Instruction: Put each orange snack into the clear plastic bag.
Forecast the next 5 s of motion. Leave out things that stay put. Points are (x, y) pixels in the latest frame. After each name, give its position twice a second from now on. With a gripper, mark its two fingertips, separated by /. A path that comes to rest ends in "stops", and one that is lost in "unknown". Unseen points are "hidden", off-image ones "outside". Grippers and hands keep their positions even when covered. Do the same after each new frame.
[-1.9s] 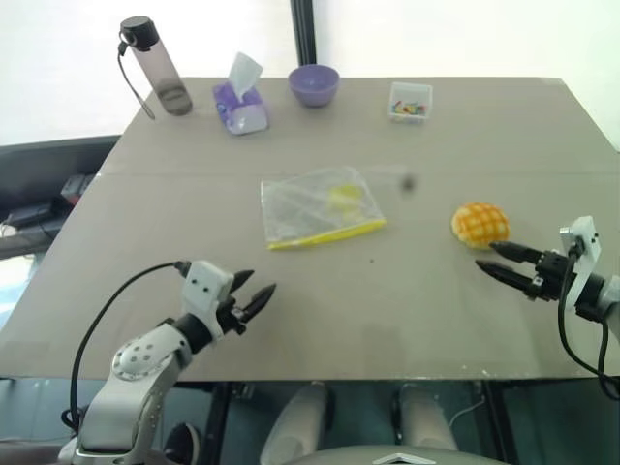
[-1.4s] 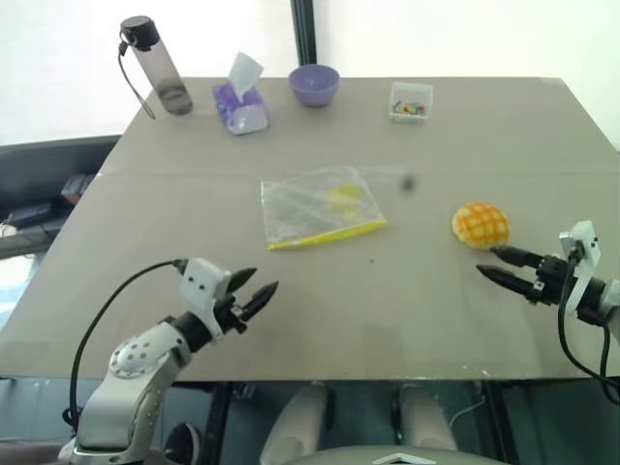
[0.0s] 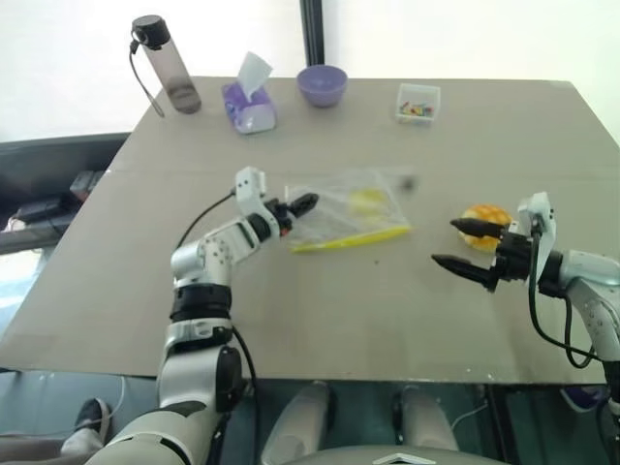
clear plastic bag with yellow zip: (345, 210) (371, 221) (381, 231) (380, 229) (379, 223) (375, 220) (376, 218) (371, 216) stops
round orange bun: (485, 227) (482, 225) (478, 224) (478, 223) stops
left gripper: (318, 195)/(318, 199) (326, 215)/(325, 218) (339, 226)/(338, 229) (341, 229)/(340, 232) (341, 227)/(340, 230) (334, 227)/(333, 230) (319, 217)/(321, 219) (333, 231)/(344, 248) (332, 232)/(344, 252) (334, 233)/(342, 247) (337, 236)/(341, 242)
right gripper: (449, 222)/(430, 256) (437, 215)/(418, 252) (420, 209)/(406, 251) (420, 204)/(411, 244) (412, 220)/(410, 236) (406, 227)/(408, 234) (407, 228)/(408, 235) (399, 227)/(400, 234) (393, 226)/(393, 233) (396, 222)/(391, 234) (401, 218)/(391, 236)

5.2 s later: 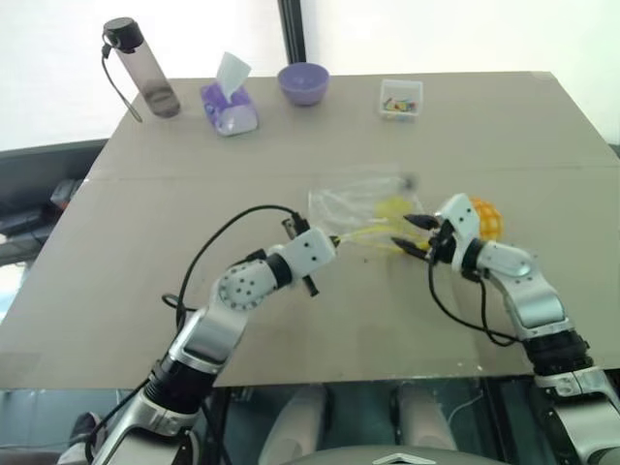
clear plastic bag with yellow zip: (367, 213) (367, 210) (366, 208) (356, 204) (348, 192) (353, 193) (357, 194) (356, 196) (356, 200) (358, 200) (355, 208)
round orange bun: (474, 221) (474, 221) (473, 221) (471, 220) (465, 221) (445, 225) (425, 229) (413, 228) (419, 223) (414, 222) (399, 225)
left gripper: (339, 237)/(340, 240) (344, 239)/(346, 242) (352, 244)/(354, 247) (354, 242)/(356, 244) (341, 225)/(344, 226) (345, 227)/(348, 229) (349, 230)/(352, 232) (352, 235)/(355, 237) (354, 240)/(356, 243) (356, 239)/(358, 242) (366, 245)/(367, 249)
right gripper: (403, 216)/(390, 237) (398, 223)/(397, 227) (390, 218)/(384, 230) (396, 192)/(378, 229) (407, 188)/(393, 225) (412, 200)/(401, 224) (416, 212)/(408, 223) (417, 215)/(410, 221) (424, 210)/(417, 215) (418, 209)/(411, 213) (400, 213)/(394, 218)

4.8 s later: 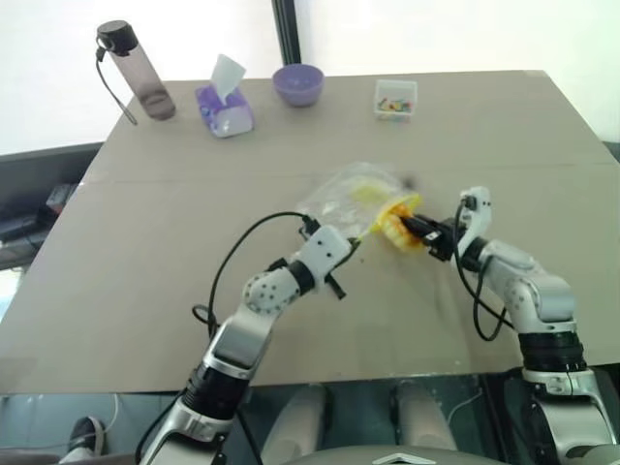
clear plastic bag with yellow zip: (356, 201) (353, 217) (358, 219) (356, 222) (355, 226) (356, 227) (358, 226) (360, 222) (371, 201) (389, 196) (398, 195)
round orange bun: (403, 225) (395, 226) (404, 211) (380, 216) (377, 219) (373, 229) (374, 229) (375, 225) (392, 212) stops
left gripper: (358, 238)/(360, 241) (374, 254)/(375, 257) (376, 262)/(377, 265) (379, 257)/(380, 261) (379, 259)/(380, 264) (373, 248)/(375, 253) (370, 249)/(372, 254) (364, 245)/(366, 249) (357, 214)/(359, 218) (361, 189)/(364, 194) (365, 182)/(368, 186)
right gripper: (406, 213)/(399, 217) (394, 214)/(389, 219) (402, 199)/(397, 203) (386, 205)/(382, 211) (381, 203)/(376, 210) (430, 219)/(417, 238) (417, 211)/(406, 227) (415, 204)/(409, 212) (441, 182)/(434, 194) (471, 150)/(452, 181) (437, 138)/(423, 188)

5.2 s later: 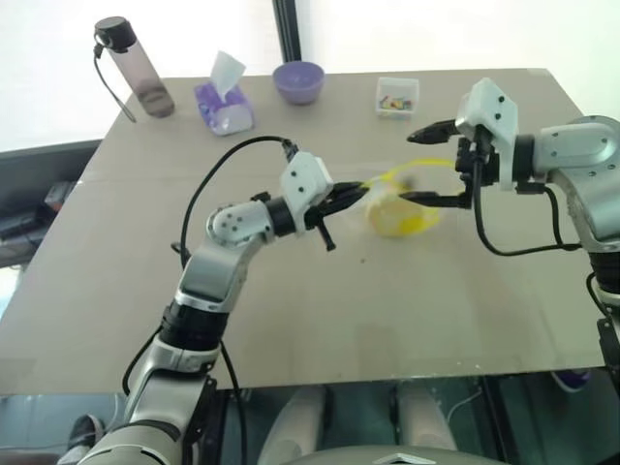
clear plastic bag with yellow zip: (399, 197) (398, 198) (397, 199) (397, 200) (397, 201) (399, 201) (398, 200) (396, 197) (394, 196) (393, 197) (390, 185)
round orange bun: (394, 213) (392, 212) (392, 212) (392, 212) (392, 212) (392, 212) (392, 212) (392, 211) (392, 209) (391, 208) (390, 196)
left gripper: (367, 183)/(370, 188) (368, 188)/(371, 193) (367, 188)/(370, 193) (367, 188)/(370, 192) (367, 187)/(370, 192) (368, 189)/(371, 194) (365, 188)/(368, 193) (359, 177)/(362, 182) (357, 163)/(360, 168) (357, 165)/(360, 170) (351, 152)/(354, 156)
right gripper: (407, 139)/(398, 196) (376, 166)/(376, 195) (374, 175)/(374, 189) (375, 178)/(375, 189) (376, 181)/(375, 189) (411, 175)/(410, 182) (451, 166)/(450, 172) (467, 155)/(465, 161) (463, 148)/(460, 160) (460, 161)/(456, 181) (452, 150)/(449, 163)

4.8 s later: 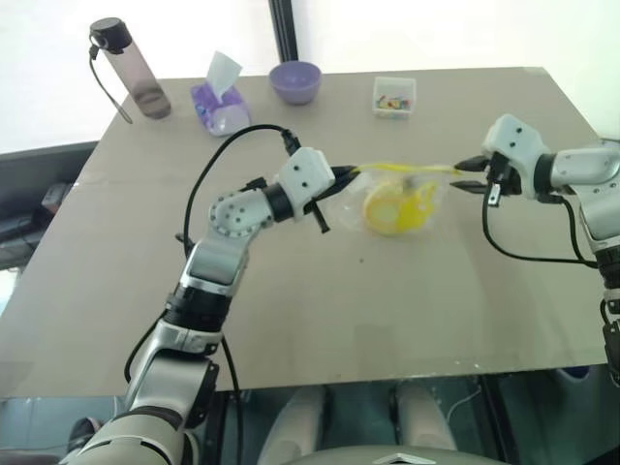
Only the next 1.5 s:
clear plastic bag with yellow zip: (392, 197) (387, 169) (381, 200) (379, 227)
round orange bun: (390, 208) (389, 177) (388, 197) (387, 219)
left gripper: (357, 167)/(360, 171) (342, 129)/(344, 133) (338, 215)/(342, 222) (308, 250)/(325, 268)
right gripper: (453, 167)/(449, 184) (450, 126)/(449, 131) (452, 203)/(450, 212) (480, 251)/(468, 275)

